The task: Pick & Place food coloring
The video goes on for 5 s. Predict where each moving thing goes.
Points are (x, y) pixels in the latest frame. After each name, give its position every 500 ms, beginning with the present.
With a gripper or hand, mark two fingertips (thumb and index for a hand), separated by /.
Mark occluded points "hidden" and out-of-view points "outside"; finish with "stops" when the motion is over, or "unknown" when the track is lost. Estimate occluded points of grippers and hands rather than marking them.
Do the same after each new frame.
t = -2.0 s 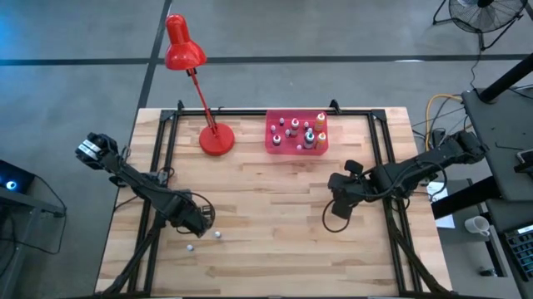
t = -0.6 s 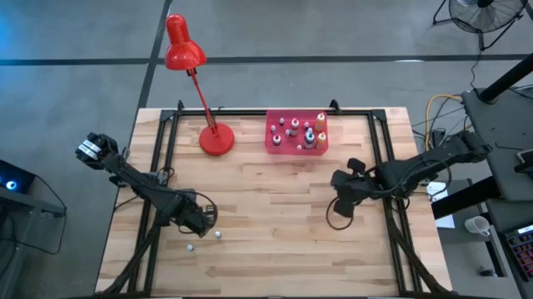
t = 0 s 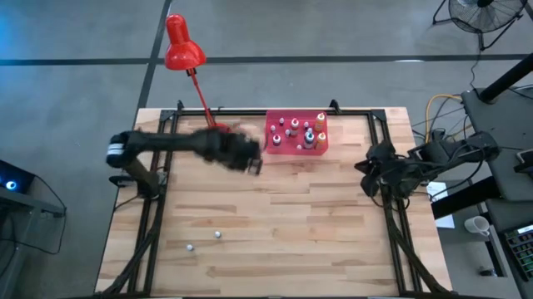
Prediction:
operator's hand: outside outside outside outside (261, 297)/(265, 292) (260, 296)/(265, 289) (260, 295)/(265, 288) (266, 294)/(266, 285) (274, 292)/(268, 283) outside outside
robot's left gripper: (241, 161)/(242, 161) (260, 110)/(261, 111) (279, 111)/(280, 112) (281, 121)/(281, 122) (279, 127)/(279, 128) (280, 128)/(280, 129) (280, 127)/(280, 129) (279, 124)/(280, 129) (282, 111)/(285, 116) (264, 138)/(266, 144) (250, 162)/(252, 168)
robot's right gripper: (355, 167)/(356, 166) (350, 162)/(351, 161) (343, 159)/(344, 158) (333, 159)/(334, 159) (329, 157)/(330, 157) (329, 157)/(330, 157) (329, 157)/(330, 156) (329, 157)/(330, 156) (329, 157)/(330, 156) (322, 151)/(322, 150) (320, 156)/(321, 154)

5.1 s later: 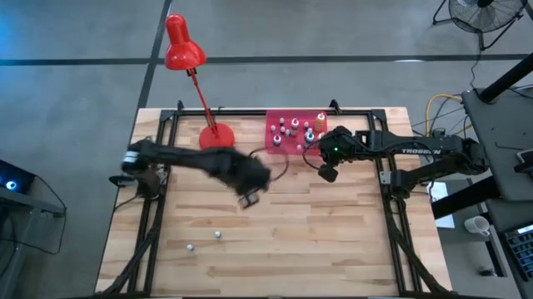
robot's left gripper: (243, 174)/(246, 181) (223, 238)/(224, 245) (217, 232)/(218, 239) (217, 232)/(217, 238) (220, 229)/(220, 236) (217, 230)/(218, 236) (220, 231)/(221, 237) (220, 231)/(221, 233) (240, 189)/(241, 191) (247, 121)/(248, 122) (265, 114)/(265, 116)
robot's right gripper: (320, 156)/(320, 154) (320, 156)/(320, 154) (318, 155)/(319, 153) (317, 154)/(318, 153) (317, 154)/(318, 153) (317, 154)/(318, 153) (318, 155)/(318, 154) (317, 155)/(318, 154) (327, 136)/(328, 135) (332, 141)/(333, 140) (315, 142)/(316, 141)

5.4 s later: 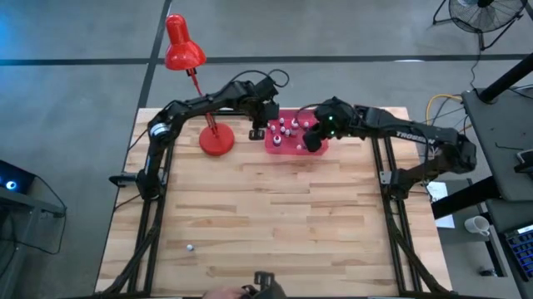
operator's hand: (240, 297)/(247, 290) (239, 288)/(249, 279) (233, 289)/(245, 278) (232, 292)/(243, 282) (227, 297)/(234, 291) (227, 296)/(236, 287) (227, 295)/(237, 285) (227, 297)/(236, 287) (227, 295)/(237, 285) outside outside
robot's left gripper: (266, 123)/(266, 124) (269, 115)/(269, 116) (271, 115)/(271, 116) (270, 119)/(270, 120) (265, 123)/(265, 124) (270, 120)/(271, 121) (270, 121)/(271, 122) (268, 123)/(270, 125) (269, 115)/(271, 119) (244, 121)/(246, 126) (219, 157)/(220, 162)
robot's right gripper: (310, 129)/(311, 128) (316, 121)/(317, 121) (317, 127)/(318, 126) (319, 130)/(320, 130) (321, 127)/(322, 126) (323, 125)/(324, 124) (323, 126)/(324, 125) (322, 125)/(323, 124) (322, 125)/(323, 124) (319, 121)/(319, 120) (310, 111)/(311, 109)

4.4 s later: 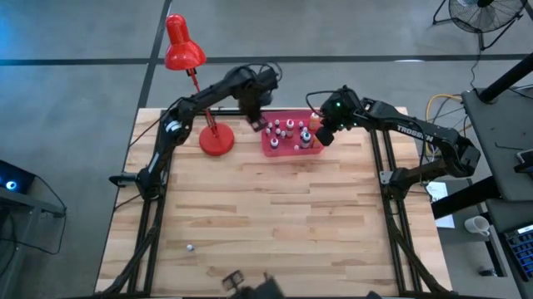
robot's left gripper: (249, 118)/(252, 122) (226, 147)/(227, 152) (203, 191)/(204, 196) (194, 234)/(192, 240) (193, 244)/(192, 250) (193, 248)/(193, 254) (191, 244)/(191, 250) (184, 243)/(184, 249) (187, 246)/(187, 252) (190, 250)/(190, 256) (191, 249)/(190, 255)
robot's right gripper: (320, 123)/(321, 122) (312, 111)/(313, 110) (301, 116)/(302, 115) (297, 111)/(298, 110) stops

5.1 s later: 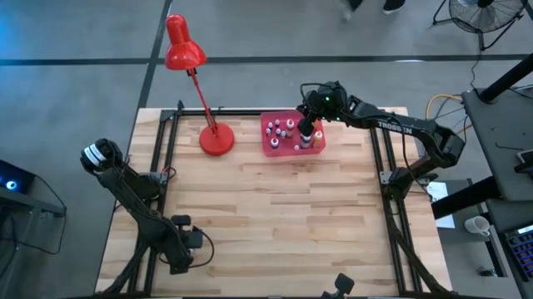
small white-capped food coloring bottle: (191, 250) hidden hidden hidden (243, 135) (269, 120) (286, 113) hidden hidden hidden hidden
robot's left gripper: (191, 249)/(190, 255) (190, 249)/(190, 252) (202, 226)/(202, 228) (219, 187)/(219, 189) (241, 136)/(241, 137) (265, 126)/(265, 128) (279, 113)/(280, 114) (266, 117)/(266, 118) (262, 120)/(263, 121) (260, 115)/(261, 117) (251, 140)/(251, 142)
robot's right gripper: (296, 109)/(297, 108) (296, 109)/(297, 108) (305, 96)/(306, 94) (330, 103)/(331, 102) (337, 115)/(338, 114) (332, 113)/(333, 112) (333, 113)/(335, 112) (334, 114)/(335, 113) (337, 117)/(338, 116) stops

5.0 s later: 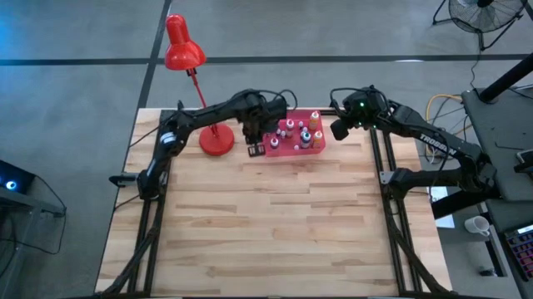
robot's left gripper: (252, 138)/(252, 139) (220, 175)/(220, 177) (210, 182)/(210, 184) (217, 180)/(217, 183) (216, 178)/(217, 182) (219, 172)/(220, 177) (224, 172)/(226, 177) (217, 179)/(222, 180) (219, 175)/(224, 177) (220, 177)/(226, 179) (223, 179)/(227, 180)
robot's right gripper: (338, 116)/(339, 115) (337, 117)/(338, 116) (336, 118)/(337, 117) (336, 123)/(337, 122) (334, 126)/(335, 125) (330, 120)/(331, 119) (330, 120)/(331, 119) (333, 113)/(335, 112) (331, 111)/(335, 107) stops

